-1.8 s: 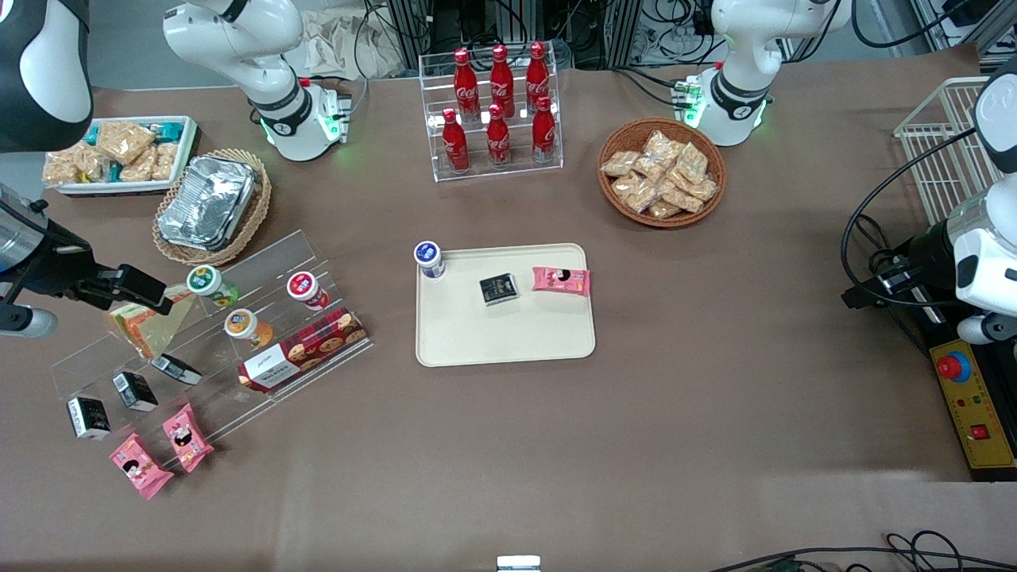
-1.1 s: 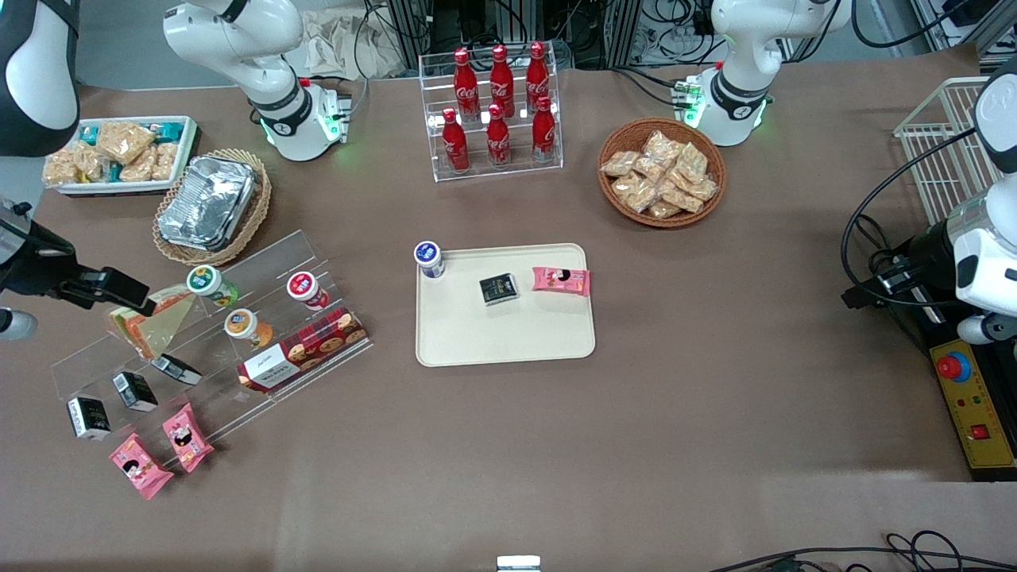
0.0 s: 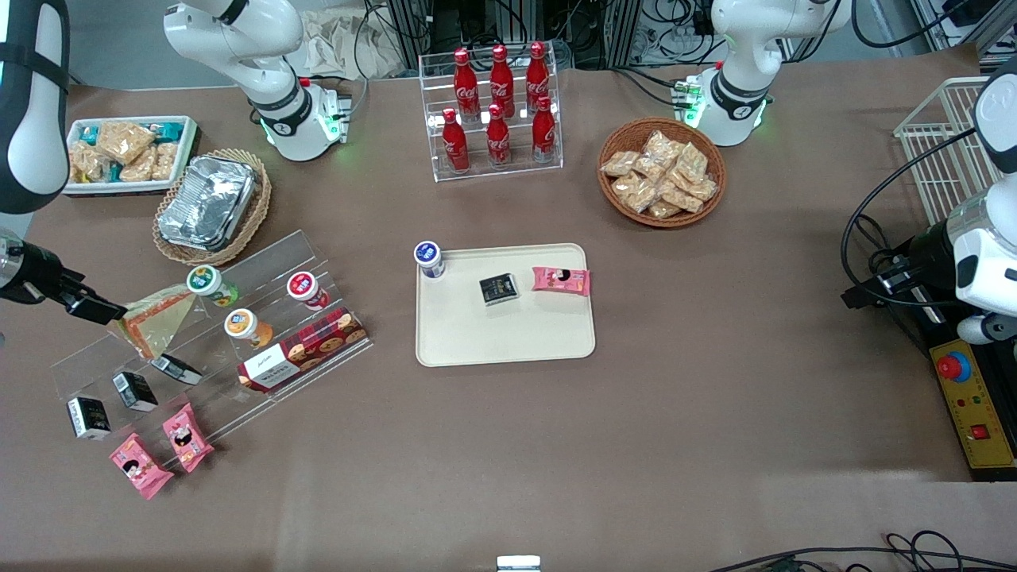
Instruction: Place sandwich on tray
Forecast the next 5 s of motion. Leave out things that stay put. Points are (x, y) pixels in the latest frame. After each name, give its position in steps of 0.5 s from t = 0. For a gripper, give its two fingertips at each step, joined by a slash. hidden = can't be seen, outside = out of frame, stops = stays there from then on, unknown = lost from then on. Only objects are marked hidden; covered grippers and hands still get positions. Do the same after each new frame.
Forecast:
wrapped triangular sandwich: (153, 319) (153, 319) (153, 319) (153, 319) (153, 318) (153, 307) (155, 288) (157, 268) (258, 273) (366, 280) (450, 297)
gripper: (84, 283)/(122, 313) (86, 293)/(124, 321) (98, 307)/(138, 330) (121, 319)/(158, 340) (134, 324)/(150, 334) (139, 314)/(150, 320) (125, 291)/(133, 295) (135, 279)/(143, 284) (233, 275)/(240, 283) (344, 285)/(348, 295) (434, 308)/(437, 318)

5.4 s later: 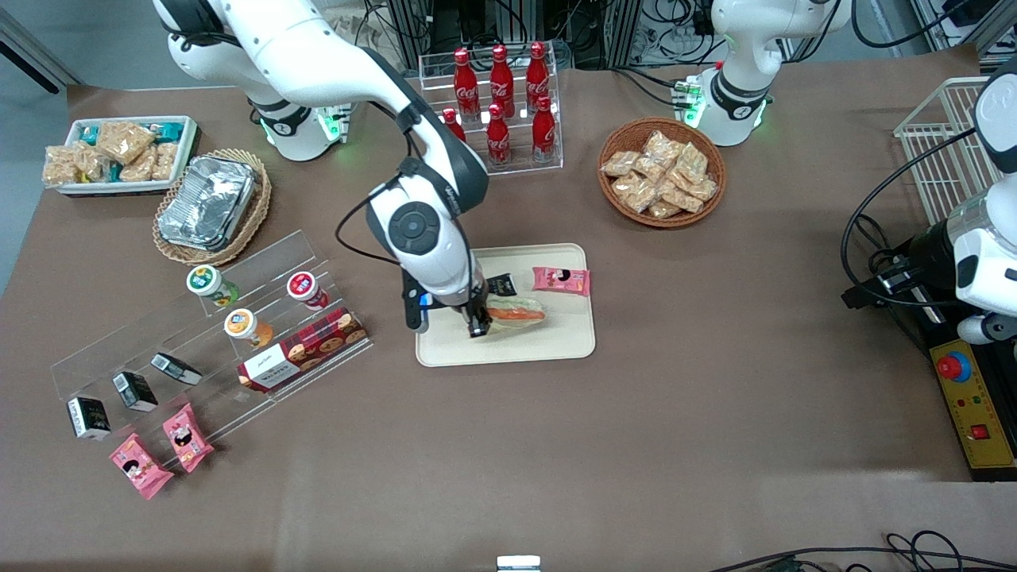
gripper: (486, 313)/(487, 322) (489, 314)/(491, 323) (490, 325)/(492, 333) (487, 322)/(491, 345) (481, 316)/(487, 356) (470, 292)/(483, 332) (431, 273)/(466, 303) (357, 281)/(403, 302) (252, 272)/(305, 283) (127, 288)/(184, 289) (76, 288)/(134, 292)

